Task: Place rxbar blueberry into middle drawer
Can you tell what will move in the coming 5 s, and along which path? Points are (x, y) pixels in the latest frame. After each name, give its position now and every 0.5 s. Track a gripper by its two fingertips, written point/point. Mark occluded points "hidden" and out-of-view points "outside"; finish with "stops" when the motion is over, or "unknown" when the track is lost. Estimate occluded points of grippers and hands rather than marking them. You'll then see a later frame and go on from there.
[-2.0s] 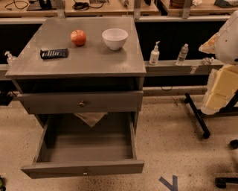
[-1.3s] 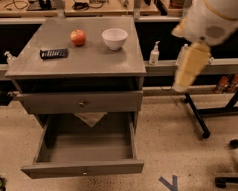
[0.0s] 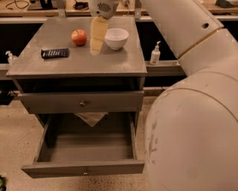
dark blue rxbar snack bar: (54, 54) (54, 54) (54, 54) (54, 54) (54, 54) (54, 54) (54, 54) (53, 54) (49, 56) (44, 56) (40, 52)
robot gripper with yellow fingers: (94, 53)/(94, 19) (87, 49)/(89, 23) (73, 51)/(78, 23) (60, 55)/(68, 27) (55, 58)/(65, 31) (54, 61)/(64, 35) (54, 65)/(63, 39) (51, 67)/(58, 46) (49, 65)/(54, 50) (47, 61)/(50, 50) (44, 55)/(46, 45)

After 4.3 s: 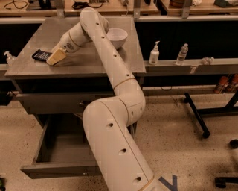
dark blue rxbar snack bar: (46, 57) (41, 53) (37, 49) (32, 39) (45, 14) (45, 15) (52, 11) (63, 3) (67, 1) (66, 5) (70, 23)
robot gripper with yellow fingers: (48, 63)/(52, 52) (45, 57)/(47, 47) (41, 51)/(43, 42) (38, 40)/(38, 31) (51, 15)/(51, 4) (51, 17)/(52, 6) (59, 12)/(59, 4) (70, 5)/(70, 1) (76, 6)/(77, 2) (74, 11)/(76, 1) (78, 30)/(81, 19)

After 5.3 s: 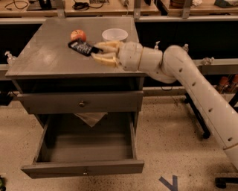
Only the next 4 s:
dark blue rxbar snack bar: (84, 48) (76, 81) (82, 103) (93, 118) (98, 124) (99, 127) (98, 132) (96, 137) (97, 139)
robot gripper with yellow fingers: (91, 55)/(94, 46) (84, 88)/(86, 78) (88, 107)/(90, 99) (99, 121)/(99, 113) (103, 127)/(103, 120) (103, 129)/(104, 123) (102, 135)/(103, 128) (101, 140)/(101, 134) (100, 141)/(100, 135)

